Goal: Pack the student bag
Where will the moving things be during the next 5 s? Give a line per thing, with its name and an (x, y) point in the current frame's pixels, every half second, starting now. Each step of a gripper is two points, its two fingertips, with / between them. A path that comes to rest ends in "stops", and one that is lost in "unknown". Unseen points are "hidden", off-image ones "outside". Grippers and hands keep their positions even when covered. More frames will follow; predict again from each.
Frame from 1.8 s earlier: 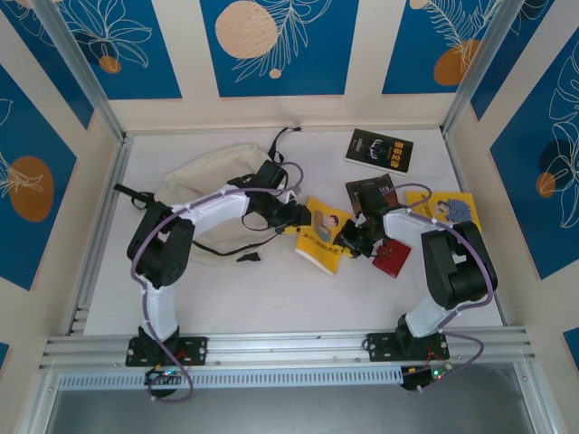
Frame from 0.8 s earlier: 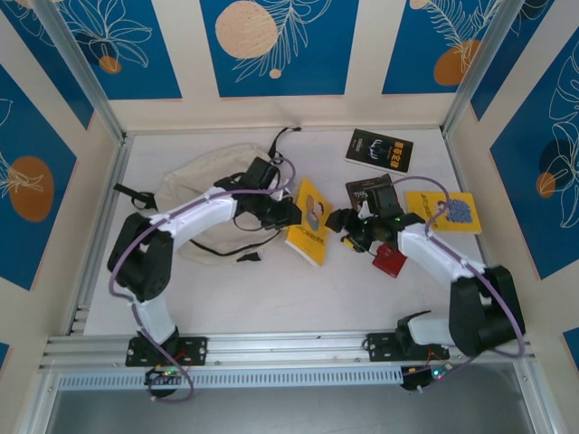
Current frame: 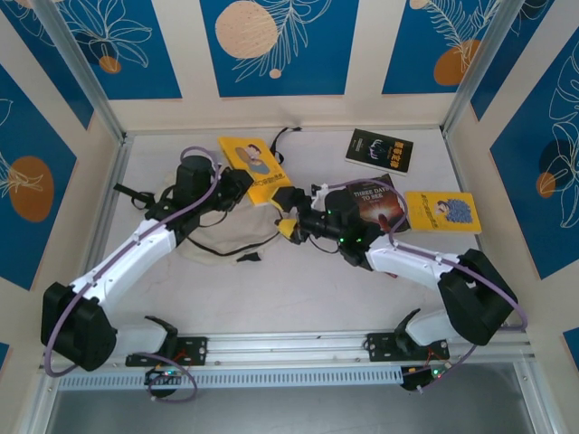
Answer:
yellow book with cartoon figure: (254, 170) (249, 169) (275, 176) (302, 182) (320, 188) (325, 193) (331, 197) (331, 202) (330, 208) (318, 215) (303, 221)
beige backpack: (224, 203) (224, 203) (224, 203) (224, 203) (224, 203) (224, 203) (224, 203) (227, 204) (231, 206) (235, 205) (239, 205)
robot's left gripper: (251, 181)/(252, 179) (246, 179)/(247, 176) (244, 182)/(245, 179) (235, 197)/(249, 181) (228, 220)/(251, 217) (242, 228)/(264, 228) (258, 227)/(274, 228) (264, 226)/(264, 226) (256, 201)/(256, 201) (263, 183)/(263, 183) (271, 179)/(271, 179)
robot's right gripper: (270, 197)/(277, 220) (260, 180)/(260, 198) (263, 183)/(261, 192) (285, 194)/(286, 198) (331, 201)/(333, 205) (335, 207)/(338, 211) (334, 208)/(337, 211) (334, 208)/(336, 212) (334, 215)/(336, 218) (332, 228)/(335, 231) (322, 234)/(325, 236)

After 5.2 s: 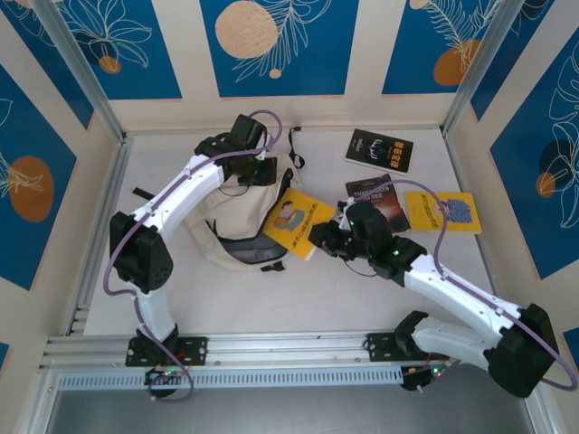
yellow book with cartoon figure: (298, 223) (273, 204) hidden hidden (254, 199) (244, 203) hidden hidden hidden hidden hidden
beige backpack: (241, 204) (248, 206) (249, 204) (246, 204) (244, 204) (237, 208) (234, 213) stops
brown Three Days to See book: (377, 206) (377, 206) (377, 206) (377, 206) (377, 206) (377, 206) (377, 206) (377, 206) (376, 207) (375, 207) (365, 209)
robot's left gripper: (273, 180)/(273, 180) (278, 175)/(278, 175) (277, 170)/(277, 170) (271, 167)/(271, 167) (267, 167)/(267, 167) (247, 179)/(248, 179) (216, 200)/(243, 195) (203, 202)/(234, 198) stops
robot's right gripper: (309, 234)/(312, 236) (282, 215)/(285, 218) (261, 204)/(263, 206) (245, 197)/(254, 205) (251, 212)/(261, 221) (264, 221)/(276, 226) (324, 205)/(349, 215) (344, 209)/(371, 215) (341, 210)/(366, 216) (338, 208)/(363, 215) (378, 192)/(400, 203)

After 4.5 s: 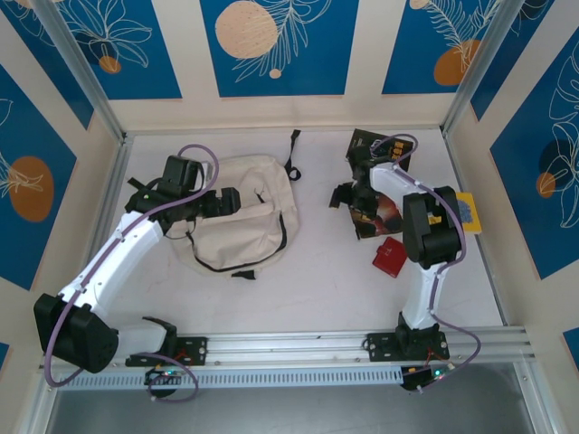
brown Three Days to See book: (375, 207) (365, 209) (355, 210) (341, 214) (324, 239) (319, 247) (317, 251) (317, 251) (317, 251) (316, 248) (311, 228)
robot's left gripper: (202, 206)/(234, 201) (202, 207)/(234, 202) (203, 207)/(234, 202) (204, 207)/(235, 203) (217, 214)/(245, 209) (267, 230)/(284, 229) (290, 253)/(298, 253) (287, 259)/(298, 259) (291, 260)/(297, 260) (285, 247)/(302, 248) (269, 222)/(292, 214)
robot's right gripper: (338, 208)/(362, 216) (378, 192)/(400, 203) (374, 200)/(394, 209) (345, 214)/(364, 217) (328, 242)/(347, 242) (326, 248)/(340, 250) (330, 256)/(340, 258) (331, 255)/(341, 258) (333, 256)/(338, 258) (339, 250)/(340, 250) (342, 228)/(342, 229)

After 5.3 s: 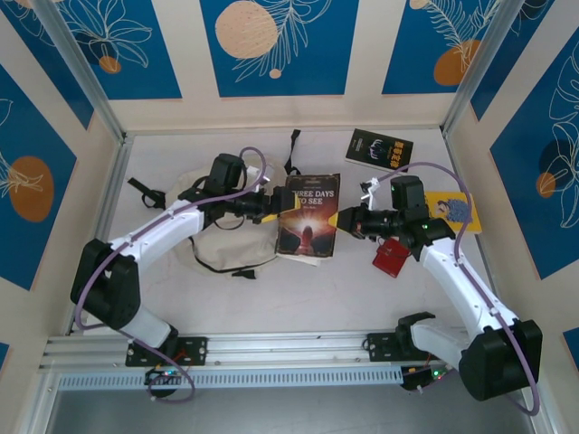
brown Three Days to See book: (308, 217) (303, 213) (284, 198) (273, 168) (268, 152) (268, 149) (269, 151) (277, 157) (302, 168) (332, 180) (333, 184)
robot's left gripper: (281, 214)/(298, 206) (288, 207)/(294, 203) (270, 191)/(271, 190) (257, 164)/(258, 163) (252, 151)/(253, 149) (253, 151)/(254, 149) (254, 152)/(255, 150) (254, 157)/(255, 154) (236, 190)/(255, 174) (237, 226)/(260, 227) (253, 236)/(272, 241)
robot's right gripper: (332, 221)/(332, 222) (327, 218)/(328, 218) (326, 208)/(338, 223) (303, 197)/(309, 219) (295, 178)/(294, 203) (288, 163)/(283, 186) (288, 162)/(285, 173) (292, 173)/(292, 175) (323, 181)/(323, 183) (344, 192)/(344, 194) (344, 196)/(345, 198)

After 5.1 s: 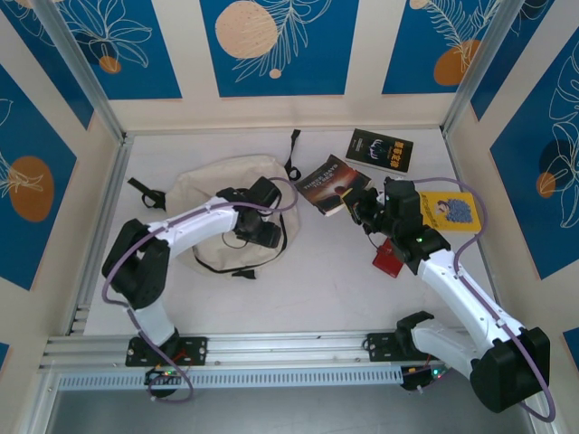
beige backpack: (233, 214) (233, 214) (237, 213) (241, 212) (248, 211) (255, 210) stops
brown Three Days to See book: (333, 184) (334, 184) (335, 191) (336, 199) (315, 200) (293, 202) (274, 203) hidden hidden hidden hidden
robot's left gripper: (255, 237)/(272, 242) (264, 238)/(265, 239) (258, 220)/(258, 220) (268, 181)/(268, 181) (287, 176)/(287, 176) (289, 178)/(289, 178) (291, 178)/(291, 178) (290, 181)/(290, 181) (285, 180)/(285, 180) (278, 177)/(278, 177) (271, 182)/(284, 182)
robot's right gripper: (344, 196)/(345, 198) (344, 196)/(345, 197) (350, 201)/(351, 202) (349, 209)/(350, 211) (333, 226)/(334, 228) (308, 220)/(309, 221) (292, 218)/(293, 219) (278, 213)/(279, 215) (270, 214)/(272, 220) (273, 221)/(282, 235) (302, 231)/(316, 244)

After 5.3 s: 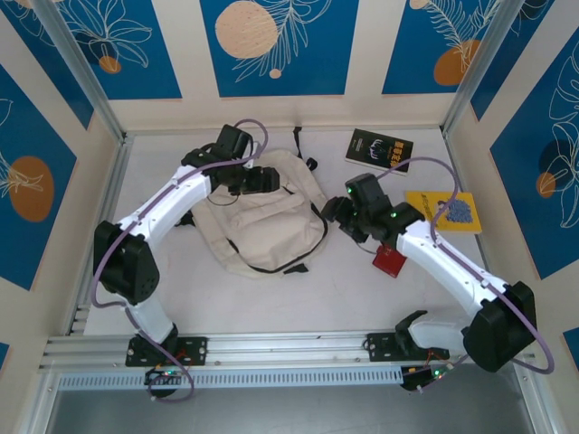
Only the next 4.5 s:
beige backpack: (261, 213) (262, 213) (251, 211) stops
robot's left gripper: (253, 188)/(275, 185) (254, 215)/(273, 211) (236, 211)/(254, 205) (229, 202)/(250, 193) (223, 202)/(250, 192) stops
robot's right gripper: (328, 213)/(346, 225) (366, 179)/(382, 193) (397, 183)/(413, 197) (405, 186)/(426, 200) (411, 195)/(425, 204) (408, 197)/(423, 208) (407, 188)/(425, 202) (405, 195)/(420, 206) (388, 203)/(401, 211) (395, 199)/(410, 210)

